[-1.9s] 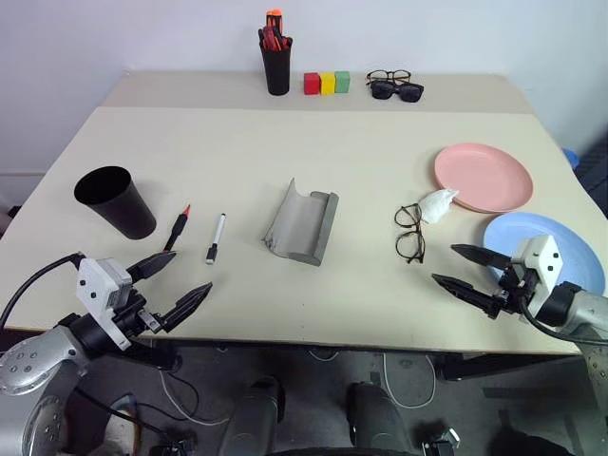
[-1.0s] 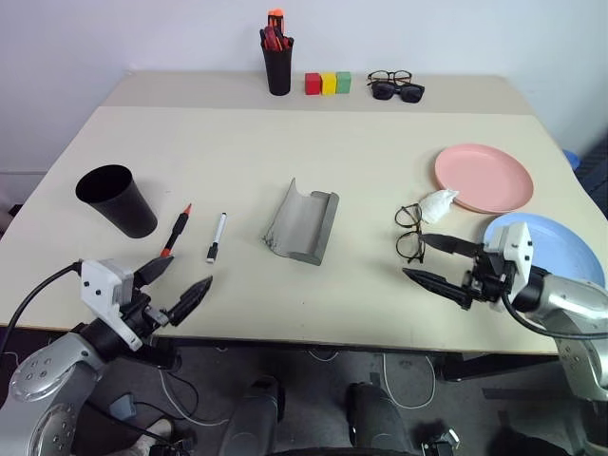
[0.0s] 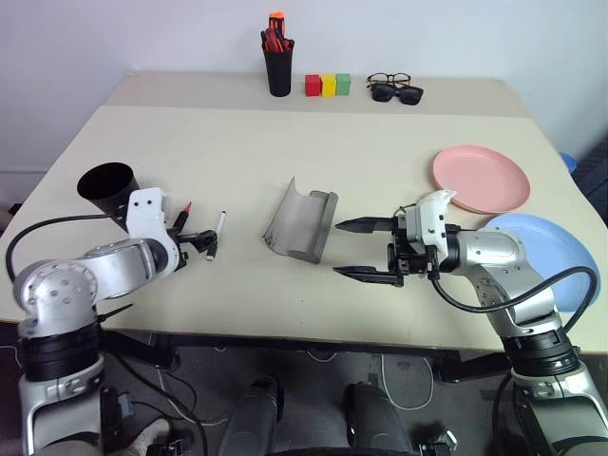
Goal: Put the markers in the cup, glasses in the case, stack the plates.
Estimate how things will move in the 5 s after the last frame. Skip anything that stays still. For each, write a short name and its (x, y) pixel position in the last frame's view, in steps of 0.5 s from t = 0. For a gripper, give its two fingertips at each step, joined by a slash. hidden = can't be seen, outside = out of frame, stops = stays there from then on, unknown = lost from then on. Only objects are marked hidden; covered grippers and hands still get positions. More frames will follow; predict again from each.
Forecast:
white marker with black cap: (217, 238) (210, 237) (227, 205) (71, 114) (20, 131) (48, 149) (71, 172) (92, 197) hidden (101, 204) (98, 199)
red and black marker: (176, 234) hidden hidden (168, 234) (168, 234) (168, 234) (168, 234) (168, 234) (166, 234) (180, 239) (216, 201)
blue plate: (542, 260) (542, 260) (534, 256) stops
left gripper: (177, 231)/(215, 235) (197, 229)/(213, 233) (220, 206)/(230, 208) (75, 124)/(83, 122) (21, 136)/(30, 133) (33, 140)/(58, 133) (82, 183)/(114, 178) (139, 238)/(177, 238) (146, 238)/(181, 238) (175, 233)/(189, 234) (214, 197)/(223, 200)
right gripper: (334, 226)/(333, 269) (337, 221)/(333, 263) (339, 213)/(333, 254) (328, 195)/(319, 236) (316, 191)/(308, 232) (320, 189)/(311, 231) (324, 191)/(313, 231) (327, 192)/(316, 232) (329, 193)/(318, 231) (334, 193)/(321, 230) (338, 191)/(324, 227)

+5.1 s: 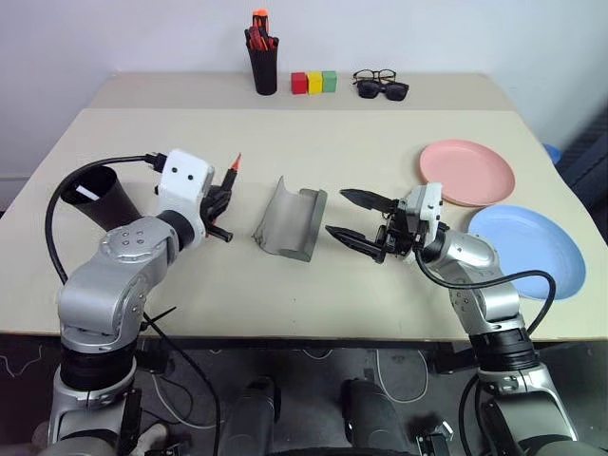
red and black marker: (224, 191) (54, 120) (25, 125) hidden hidden (105, 182) (105, 182) (105, 182) (105, 182) (105, 182) (110, 179)
gray glasses case: (294, 222) (294, 222) (294, 222) (294, 222) (294, 222) (294, 222) (294, 222) (296, 223) (295, 222) (295, 223) (307, 229)
left gripper: (222, 188)/(231, 192) (51, 127)/(60, 126) (25, 131)/(40, 127) (43, 145)/(77, 139) (92, 153)/(133, 150) (284, 184)/(311, 199) (306, 218)/(335, 222) (308, 229)/(325, 233) (313, 232)/(321, 235) (291, 247)/(296, 254) (296, 249)/(299, 257)
right gripper: (339, 191)/(325, 226) (337, 188)/(322, 223) (333, 186)/(320, 222) (338, 186)/(324, 220) (349, 190)/(334, 224) (383, 219)/(368, 251) (403, 219)/(383, 249) (406, 217)/(385, 247) (424, 240)/(406, 271) (441, 240)/(420, 271) (439, 239)/(417, 269)

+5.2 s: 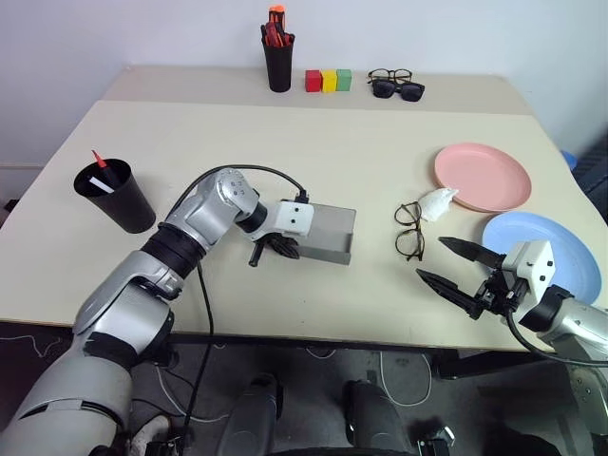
white marker with black cap: (109, 191) (105, 194) (102, 196) (102, 196) (102, 196) (102, 196) (102, 196) (97, 198) (91, 200) (88, 201) (96, 198)
red and black marker: (112, 178) (107, 181) (105, 182) (105, 182) (104, 183) (102, 183) (101, 184) (97, 186) (91, 187) (89, 188) (98, 185)
gray glasses case: (312, 232) (311, 232) (307, 230) (306, 230) (306, 230) (306, 230) (306, 230) (303, 230) (300, 230) (298, 231) (302, 233)
tortoiseshell glasses: (409, 231) (406, 230) (402, 229) (402, 229) (401, 229) (396, 227) (390, 226) (353, 211) (308, 192) (293, 216) (298, 238)
blue plate: (541, 259) (536, 257) (531, 255) (531, 255) (531, 254) (528, 253) (526, 251) (523, 249) (519, 247) (518, 246) (523, 249)
pink plate: (482, 177) (476, 175) (471, 174) (471, 174) (471, 174) (471, 174) (471, 174) (466, 172) (460, 171) (458, 170) (465, 171)
left gripper: (298, 250)/(300, 258) (303, 247)/(303, 264) (301, 230)/(302, 258) (285, 205)/(295, 234) (250, 191)/(274, 215) (247, 186)/(271, 209) (243, 181)/(269, 203) (224, 192)/(250, 211) (201, 206)/(227, 221) (190, 205)/(219, 220) (207, 174)/(236, 188)
right gripper: (438, 238)/(416, 269) (437, 233)/(414, 263) (429, 224)/(407, 248) (412, 217)/(398, 229) (402, 222)/(398, 226) (395, 221)/(392, 225) (389, 219)/(386, 223) (355, 207)/(352, 210) (311, 192)/(308, 196) (295, 217)/(293, 223) (314, 208)/(303, 237)

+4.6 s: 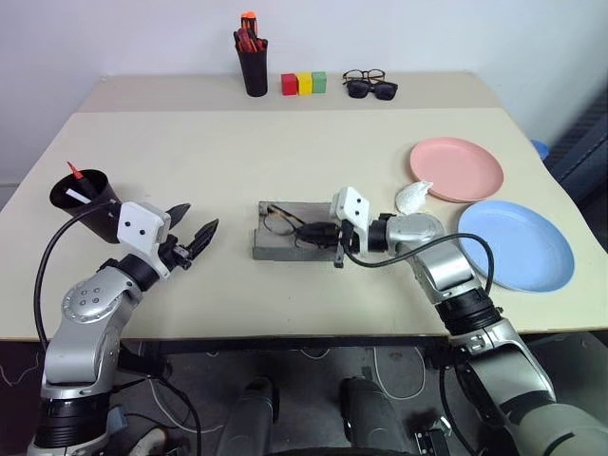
red and black marker: (89, 188) (100, 184) (96, 184) (96, 184) (101, 181) (98, 184) (97, 184) (97, 184) (94, 186) (87, 189) (85, 190)
gray glasses case: (297, 231) (303, 234) (303, 235) (306, 242) (307, 251) (305, 252) (304, 252) (304, 252) (302, 252) (298, 252) (297, 252)
tortoiseshell glasses: (295, 227) (298, 240) (299, 240) (305, 246) hidden hidden hidden hidden hidden hidden hidden
blue plate: (518, 246) (524, 250) (524, 250) (527, 251) (527, 251) (531, 244) (521, 232) (518, 209) (487, 152) (461, 155) (460, 164)
pink plate: (458, 170) (466, 171) (466, 171) (466, 171) (466, 171) (465, 170) (453, 161) (443, 151) (440, 148) (436, 144) (434, 144)
left gripper: (190, 203)/(219, 219) (211, 167)/(240, 180) (260, 173)/(271, 176) (304, 203)/(308, 210) (298, 247)/(303, 254) (325, 237)/(332, 272) (331, 226)/(340, 267) (331, 222)/(342, 263) (328, 221)/(343, 258) (306, 225)/(326, 260) (302, 227)/(324, 261)
right gripper: (296, 229)/(295, 235) (318, 202)/(305, 237) (406, 239)/(386, 272) (430, 253)/(407, 284) (456, 242)/(426, 263) (475, 239)/(444, 253) (473, 235)/(460, 240) (473, 216)/(465, 220) (446, 168)/(438, 172) (423, 155)/(416, 161) (420, 155)/(413, 162)

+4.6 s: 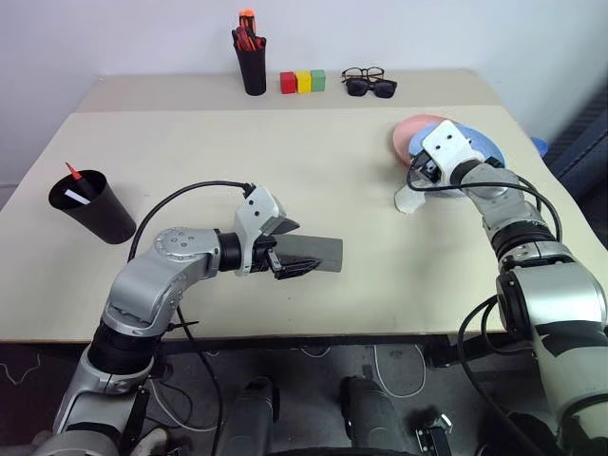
blue plate: (457, 160) (460, 165) (464, 171) (467, 173) (475, 162) (488, 163) (511, 188) (507, 213) (499, 221) stops
left gripper: (300, 226)/(322, 260) (302, 227)/(324, 261) (304, 228)/(326, 262) (303, 230)/(326, 264) (301, 228)/(324, 261) (301, 230)/(324, 263) (304, 230)/(326, 264) (304, 230)/(327, 264) (302, 232)/(324, 264) (288, 230)/(312, 263) (278, 231)/(306, 263)
right gripper: (419, 155)/(412, 161) (421, 155)/(414, 163) (423, 155)/(415, 165) (426, 153)/(418, 164) (430, 158)/(423, 164) (444, 156)/(437, 163) (467, 180)/(460, 186) (466, 192)/(455, 200) (454, 178)/(433, 191) (440, 182)/(416, 189) (443, 177)/(418, 177)

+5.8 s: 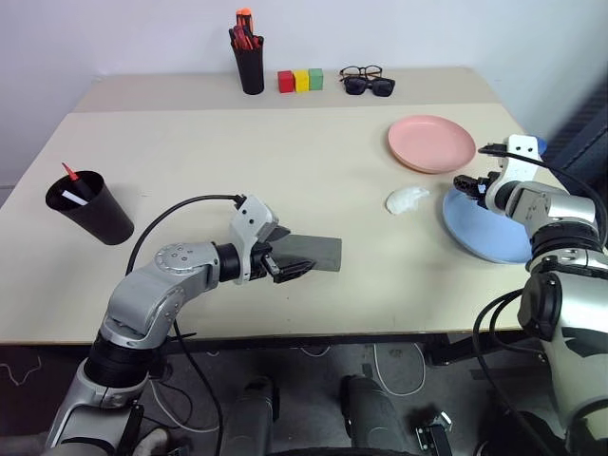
blue plate: (499, 221) (499, 221) (499, 221) (503, 219) (506, 188) (509, 151) (472, 130) (450, 127) (442, 126) (432, 128) (425, 138)
left gripper: (291, 231)/(316, 262) (291, 232)/(317, 263) (292, 233)/(318, 264) (293, 233)/(319, 264) (295, 233)/(321, 265) (298, 234)/(323, 266) (288, 237)/(315, 268) (277, 237)/(306, 268) (273, 236)/(301, 267) stops
right gripper: (467, 180)/(455, 180) (464, 184)/(450, 185) (456, 193)/(441, 193) (451, 199)/(439, 200) (454, 180)/(443, 183) (458, 156)/(449, 160) (431, 154)/(423, 160) (414, 158)/(407, 164) (410, 150)/(402, 156) (407, 145)/(399, 150) (402, 157)/(394, 163)

